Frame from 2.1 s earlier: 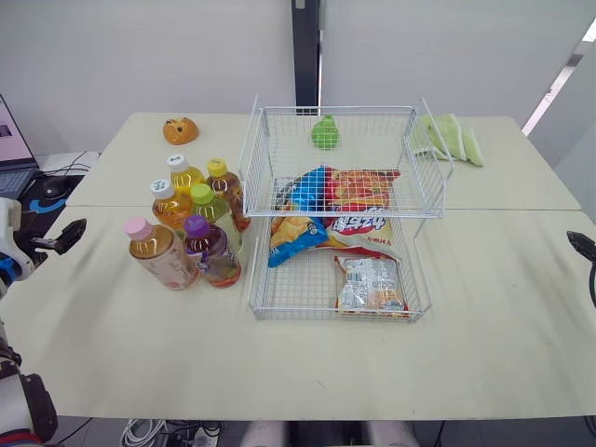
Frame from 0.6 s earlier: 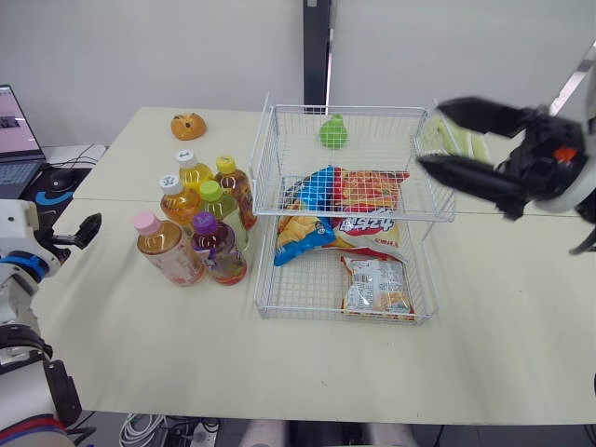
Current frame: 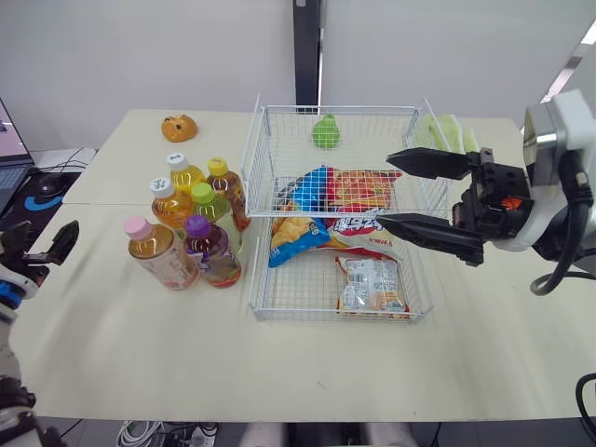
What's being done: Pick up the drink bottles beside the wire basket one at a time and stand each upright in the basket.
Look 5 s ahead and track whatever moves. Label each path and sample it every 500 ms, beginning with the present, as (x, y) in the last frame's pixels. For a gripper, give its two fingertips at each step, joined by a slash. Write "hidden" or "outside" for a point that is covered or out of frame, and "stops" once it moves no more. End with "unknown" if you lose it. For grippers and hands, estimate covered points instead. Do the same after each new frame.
peach tea bottle with pink cap: (168, 254) (168, 254) (168, 254) (168, 254) (152, 247) (122, 216) (112, 107) (270, 34) (411, 84) (411, 105) (397, 106)
left black gripper: (30, 222)/(77, 221) (31, 237)/(84, 240) (90, 220)/(140, 231) (134, 206)/(171, 217) (136, 198)/(161, 207) (114, 161)/(130, 170) (74, 45)/(86, 59) outside (447, 16)/(461, 36) (443, 42)/(464, 64) (349, 0)/(380, 0)
right black gripper: (386, 159)/(376, 218) (376, 157)/(369, 221) (364, 167)/(359, 238) (368, 167)/(359, 242) (371, 166)/(360, 239) (372, 163)/(360, 235) (380, 151)/(363, 217) (434, 127)/(396, 181) (478, 131)/(424, 175) (486, 141)/(428, 182) (453, 135)/(405, 182)

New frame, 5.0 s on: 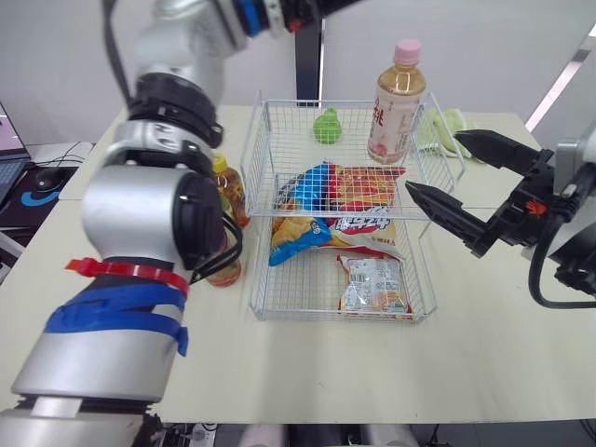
orange drink bottle with white cap: hidden (181, 214) (181, 214) (181, 214) (181, 214) (181, 214) (150, 198) (131, 117) (236, 40) (327, 81) (347, 106)
left black gripper: (349, 0)/(380, 0) (90, 88)/(136, 106) (112, 132)/(157, 144) (134, 176)/(177, 182) (157, 180)/(191, 185) (168, 172)/(189, 176) (140, 147)/(157, 153) (95, 111)/(112, 120) outside (347, 26)/(360, 35) (306, 63)/(326, 78)
right black gripper: (453, 135)/(405, 182) (373, 129)/(349, 182) (361, 138)/(343, 194) (348, 146)/(337, 207) (354, 144)/(339, 205) (359, 140)/(341, 202) (360, 138)/(341, 199) (364, 134)/(341, 193) (386, 130)/(352, 186) (419, 134)/(372, 187) (414, 138)/(368, 192)

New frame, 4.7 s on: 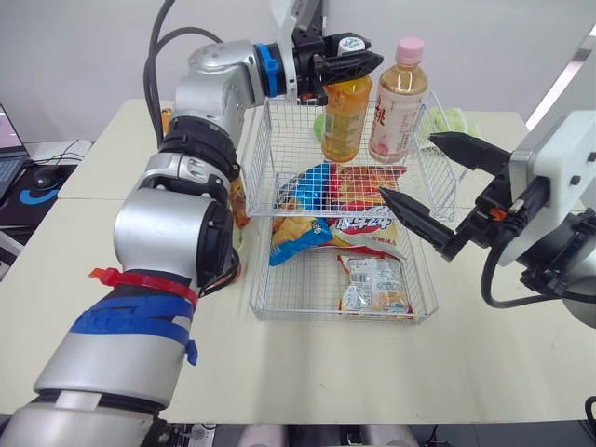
yellow drink bottle with white cap: hidden hidden hidden (195, 184) (195, 184) (195, 184) (195, 184) (179, 180) (166, 105) (196, 66) (249, 83)
left black gripper: (371, 43)/(383, 59) (263, 76)/(288, 91) (154, 109)/(193, 123) (75, 140)/(123, 152) (108, 162)/(154, 170) (141, 163)/(178, 168) (173, 149)/(197, 152) (173, 137)/(190, 141) (163, 53)/(178, 55) (200, 9)/(213, 11) (262, 23)/(274, 30)
right black gripper: (429, 137)/(379, 188) (403, 138)/(361, 194) (377, 140)/(342, 200) (352, 141)/(326, 206) (336, 145)/(315, 212) (339, 141)/(319, 207) (356, 134)/(332, 194) (368, 129)/(341, 186) (374, 124)/(344, 177) (382, 123)/(349, 174) (391, 125)/(355, 177)

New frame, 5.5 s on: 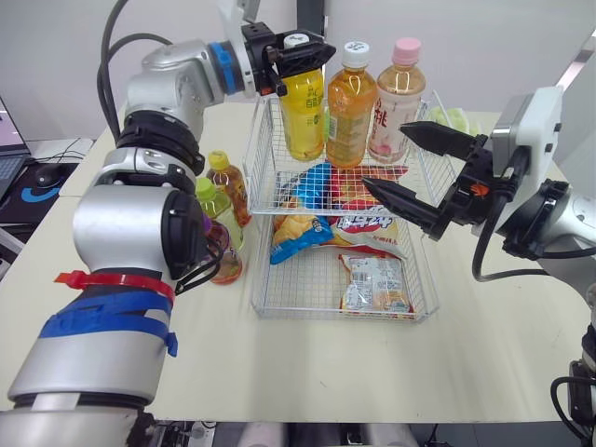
dark tea bottle with purple cap: (216, 250) (216, 250) (216, 250) (216, 250) (216, 250) (216, 250) (216, 250) (216, 252) (215, 254) (217, 182) (220, 109)
left black gripper: (323, 38)/(335, 49) (227, 73)/(251, 83) (130, 108)/(166, 117) (87, 145)/(131, 156) (124, 186)/(168, 203) (161, 226)/(206, 250) (192, 212)/(232, 234) (203, 210)/(232, 226) (210, 211)/(226, 221) (208, 123)/(224, 129) (206, 35)/(222, 37)
right black gripper: (399, 128)/(362, 179) (382, 128)/(350, 181) (364, 128)/(339, 183) (350, 134)/(331, 191) (341, 149)/(330, 209) (332, 164)/(330, 226) (344, 155)/(334, 216) (348, 154)/(336, 215) (350, 156)/(337, 216) (364, 152)/(346, 210) (378, 148)/(356, 204)

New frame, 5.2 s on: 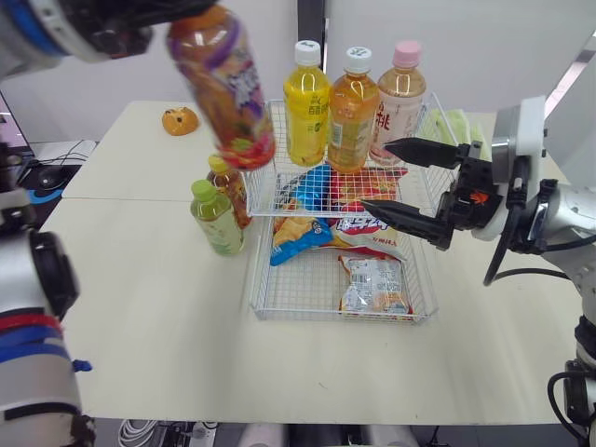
dark tea bottle with purple cap: (221, 80) (289, 103) (358, 127) (395, 139) stops
green tea bottle with green cap: (219, 219) (219, 219) (219, 219) (219, 219) (219, 219) (219, 219) (219, 219) (218, 219) (207, 212) (182, 163) (219, 68)
left black gripper: (205, 0)/(222, 0) (295, 30)/(309, 44) (385, 60)/(397, 88) (434, 29)/(452, 77) (261, 62)/(290, 97) (126, 202)/(166, 217) (151, 206)/(193, 219) (203, 173)/(237, 187) (201, 167)/(217, 174) (175, 106)/(190, 114) (205, 0)/(223, 0)
right black gripper: (384, 146)/(359, 202) (409, 149)/(377, 202) (434, 152)/(394, 202) (443, 154)/(400, 202) (390, 152)/(363, 207) (335, 146)/(321, 207) (329, 149)/(316, 211) (356, 141)/(335, 203) (362, 140)/(338, 200) (362, 137)/(339, 197) (368, 132)/(343, 192)

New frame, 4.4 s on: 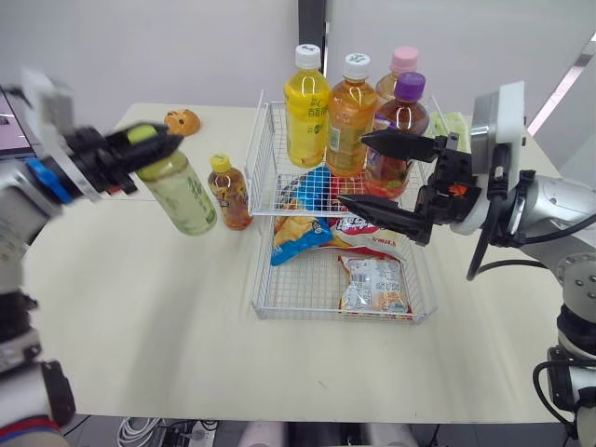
green tea bottle with green cap: (174, 183) (211, 87) (313, 115) (342, 136) stops
brown tea bottle with yellow cap: (231, 192) (231, 192) (231, 192) (231, 192) (231, 192) (231, 192) (231, 192) (231, 192) (231, 192) (231, 192) (209, 184)
left black gripper: (169, 127)/(183, 137) (199, 21)/(217, 23) (338, 45)/(346, 64) (375, 76)/(382, 98) (305, 123)/(323, 141) (216, 175)/(248, 189) (127, 227)/(172, 237) (160, 202)/(196, 210) (193, 176)/(219, 183) (226, 151)/(243, 156) (203, 141)/(219, 149)
right black gripper: (360, 138)/(338, 197) (367, 133)/(342, 193) (386, 142)/(354, 199) (399, 148)/(362, 204) (381, 145)/(350, 205) (355, 140)/(333, 206) (329, 135)/(316, 207) (344, 134)/(325, 204) (360, 133)/(334, 202) (375, 132)/(343, 199) (374, 132)/(344, 198)

